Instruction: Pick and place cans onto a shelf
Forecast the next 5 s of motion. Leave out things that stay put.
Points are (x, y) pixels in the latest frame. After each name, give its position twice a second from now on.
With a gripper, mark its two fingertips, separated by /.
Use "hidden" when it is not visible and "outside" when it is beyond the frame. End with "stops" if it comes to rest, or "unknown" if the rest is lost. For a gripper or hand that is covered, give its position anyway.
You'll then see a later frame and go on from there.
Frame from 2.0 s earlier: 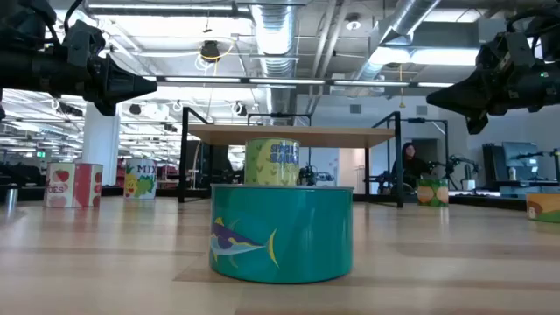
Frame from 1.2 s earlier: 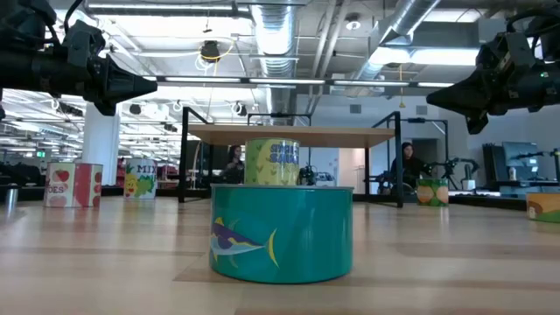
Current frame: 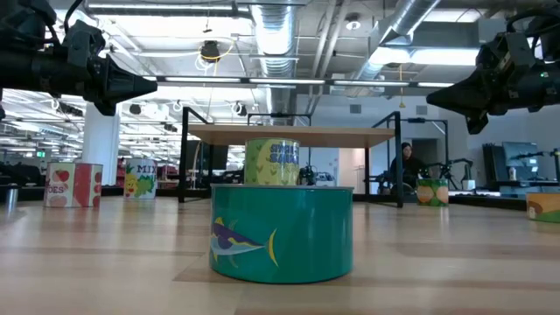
yellow-green can with blue lettering: (272, 179) (272, 179) (272, 179) (272, 179) (272, 179) (272, 179) (272, 179) (271, 169) (280, 92) (330, 103) (345, 113)
robot's right gripper: (427, 103)/(427, 105) (425, 90)/(424, 92) (434, 30)/(434, 31) outside (349, 12)/(349, 12) (292, 65)/(291, 68) (274, 137)/(270, 135) (283, 151)/(282, 151) (273, 56)/(273, 57) (328, 88)/(328, 88) (335, 95)/(335, 95)

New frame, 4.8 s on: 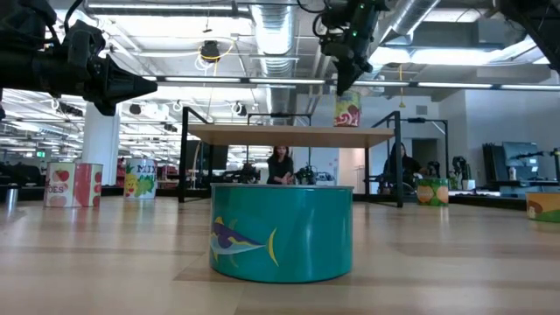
yellow-green can with blue lettering: (347, 111) (341, 116) (338, 120) stops
robot's right gripper: (336, 95)/(337, 95) (331, 103)/(332, 103) (327, 108)/(329, 108) (325, 102)/(329, 103) (322, 64)/(322, 64) (327, 55)/(327, 55) (361, 64)/(361, 64) (394, 55)/(394, 55) (423, 61)/(423, 61) (426, 69)/(425, 69) (429, 87)/(429, 87)

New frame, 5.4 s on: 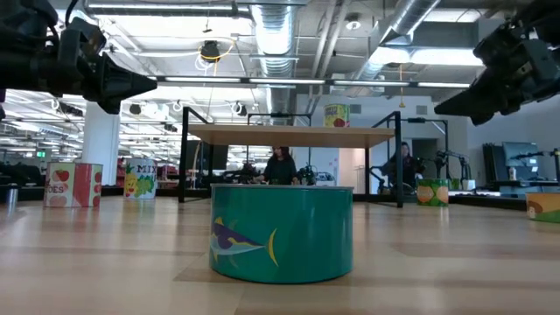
tall green oranges can: hidden hidden hidden hidden hidden hidden hidden hidden hidden (536, 110) (413, 151)
robot's left gripper: (156, 88)/(156, 88) (158, 111)/(158, 111) stops
robot's right gripper: (436, 110)/(436, 111) (479, 76)/(478, 77) outside outside outside outside outside outside outside outside (381, 126)/(381, 126)

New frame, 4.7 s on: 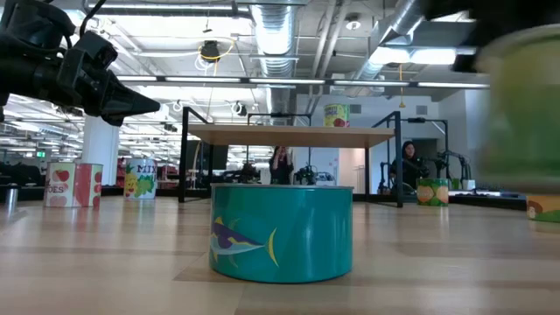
tall green oranges can: (536, 110) (352, 171) (332, 178) (332, 178) (332, 178) (332, 178) (332, 178) (332, 178) (324, 178) (313, 150) (288, 81)
robot's right gripper: (501, 82)/(501, 82) (361, 146)/(361, 146) (328, 141)/(331, 144) (348, 107)/(346, 108) (343, 131)/(335, 131) (339, 140)/(336, 140) (336, 139)/(336, 139) (338, 140)/(333, 140) (337, 145)/(335, 145) (330, 132)/(330, 132) (289, 31)/(289, 31)

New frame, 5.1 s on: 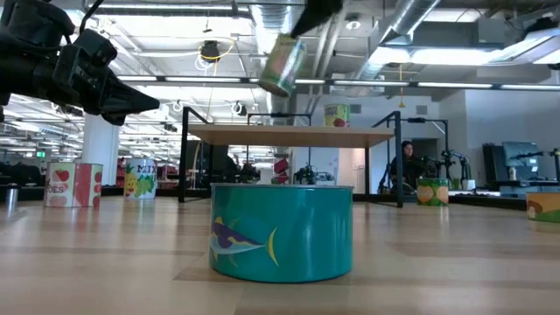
tall green oranges can: (283, 66) (298, 110) (303, 113) (306, 116) (306, 116) (304, 117) (300, 117) stops
robot's right gripper: (293, 40)/(293, 40) (302, 91)/(302, 91) (306, 93)/(306, 93) (305, 93)/(305, 92) (323, 93)/(322, 93) (310, 104)/(310, 104) (295, 83)/(295, 83) (296, 102)/(296, 102) (299, 101)/(299, 101) (299, 64)/(299, 64) (318, 60)/(318, 60)

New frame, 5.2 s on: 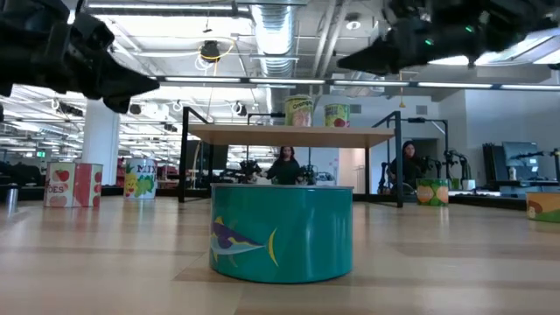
red and white tomato can: (74, 185) (74, 185) (74, 185) (74, 185) (75, 185) (137, 149) (236, 91) (260, 98) (264, 122) stops
robot's left gripper: (158, 84)/(158, 84) (177, 69)/(177, 69) (150, 83)/(149, 81) (88, 132)/(86, 133) (79, 172)/(77, 178) (121, 147)/(121, 147) (246, 58)/(246, 58) (265, 93)/(265, 93) (266, 112)/(267, 112) (270, 111)/(271, 111) (267, 104)/(268, 104)
robot's right gripper: (338, 63)/(338, 63) (371, 66)/(371, 66) (377, 61)/(377, 61) (377, 61)/(377, 61) (377, 58)/(377, 58) (377, 50)/(377, 50) (377, 55)/(376, 55) (377, 51)/(377, 51) stops

